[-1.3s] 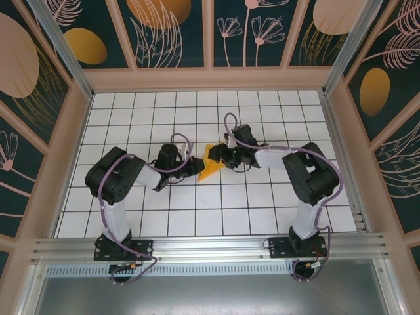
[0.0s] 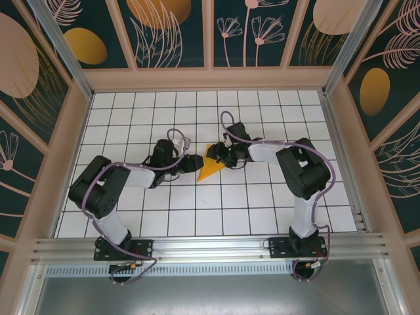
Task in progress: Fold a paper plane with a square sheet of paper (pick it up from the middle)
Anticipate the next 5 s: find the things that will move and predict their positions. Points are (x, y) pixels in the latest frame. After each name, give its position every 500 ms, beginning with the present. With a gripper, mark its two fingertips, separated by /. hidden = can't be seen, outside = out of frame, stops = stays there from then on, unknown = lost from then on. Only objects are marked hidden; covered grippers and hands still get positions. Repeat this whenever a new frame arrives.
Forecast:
robot's right gripper: (209, 157)/(218, 162) (210, 157)/(219, 162) (210, 157)/(219, 162) (210, 157)/(219, 162) (213, 159)/(219, 162) (213, 159)/(219, 162) (212, 159)/(219, 163) (212, 159)/(219, 163) (213, 160)/(219, 163) (213, 154)/(220, 158) (212, 153)/(212, 153)

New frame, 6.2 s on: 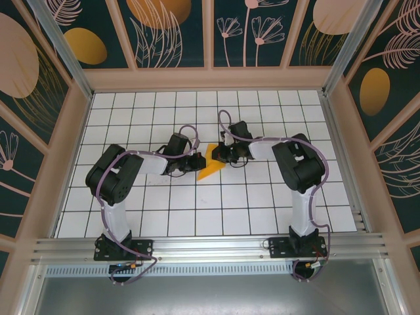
robot's left gripper: (206, 165)/(206, 165) (206, 165)/(206, 165) (206, 165)/(206, 165) (206, 165)/(206, 165) (206, 165)/(207, 165) (206, 165)/(207, 165) (206, 164)/(207, 164) (207, 167)/(209, 167) (206, 170)/(207, 170) (205, 171)/(207, 170) (205, 174)/(207, 174)
robot's right gripper: (212, 158)/(212, 158) (225, 144)/(225, 144) (217, 144)/(217, 144) (217, 149)/(217, 149) (228, 141)/(228, 141) (210, 155)/(211, 155) (212, 158)/(212, 158) stops

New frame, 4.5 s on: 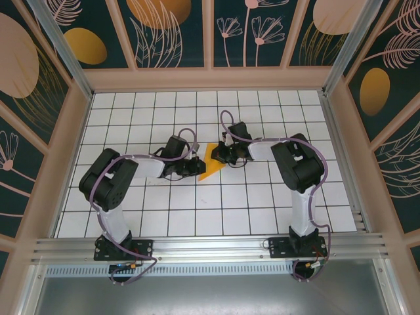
robot's right gripper: (212, 158)/(212, 159) (212, 158)/(212, 158) (212, 159)/(212, 159) (212, 159)/(212, 159) (212, 159)/(212, 159) (212, 159)/(212, 159) (212, 159)/(212, 159) (211, 159)/(212, 159) (211, 159)/(212, 159) (209, 158)/(209, 158) (205, 167)/(206, 167)

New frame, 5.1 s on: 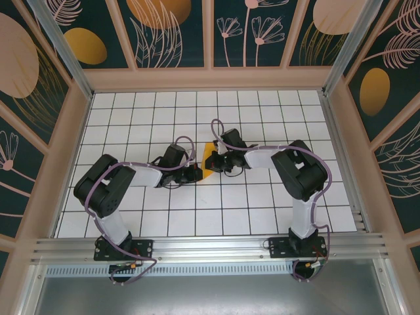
robot's left gripper: (202, 177)/(203, 177) (202, 177)/(203, 177) (202, 178)/(203, 178) (203, 177)/(203, 177) (203, 177)/(203, 177) (206, 168)/(207, 168) (208, 169)/(208, 169) (206, 173)/(206, 173) (202, 178)/(202, 178) (201, 180)/(201, 180) (198, 185)/(199, 185)
robot's right gripper: (205, 167)/(205, 168) (205, 169)/(205, 169) (216, 153)/(216, 153) (230, 138)/(230, 138) (209, 155)/(209, 155) stops

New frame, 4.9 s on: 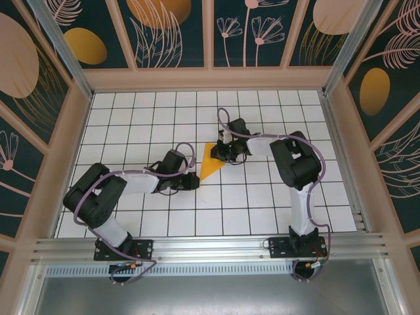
robot's left gripper: (199, 184)/(199, 184) (196, 169)/(200, 169) (199, 160)/(204, 159) (200, 159)/(204, 158) (201, 158)/(204, 158) (201, 158)/(203, 158) (206, 155)/(207, 155) stops
robot's right gripper: (211, 157)/(211, 157) (211, 150)/(215, 152) (218, 146)/(224, 150) (216, 144)/(222, 148) (217, 144)/(223, 149) (212, 146)/(218, 151) (214, 147)/(220, 152) (215, 147)/(221, 152) (214, 148)/(220, 153) (212, 147)/(218, 152) (218, 145)/(224, 150)

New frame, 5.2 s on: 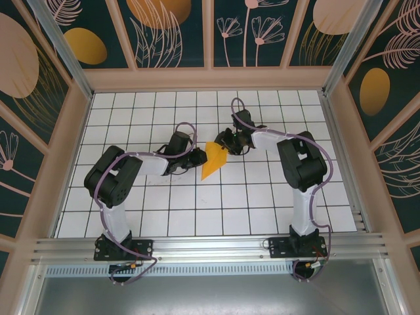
orange folded paper: (214, 157) (213, 158) (212, 159) (213, 160) (211, 144) (209, 141) (205, 141) (192, 146) (178, 150) stops
robot's left gripper: (204, 159)/(206, 158) (203, 158)/(205, 157) (203, 158)/(205, 157) (193, 155)/(198, 153) (197, 151)/(206, 146) (203, 146)/(207, 142) (202, 144)/(202, 144) (176, 136)/(176, 136) (173, 149)/(184, 149) (152, 148)/(172, 139) (137, 160)/(154, 146)
robot's right gripper: (217, 143)/(223, 148) (216, 143)/(222, 148) (209, 149)/(215, 153) (212, 153)/(212, 153) (212, 135)/(212, 135) (207, 131)/(207, 131) (212, 130)/(215, 134) (231, 133)/(242, 140) (237, 138)/(248, 145) (200, 145)/(205, 147) (170, 150)/(174, 151)

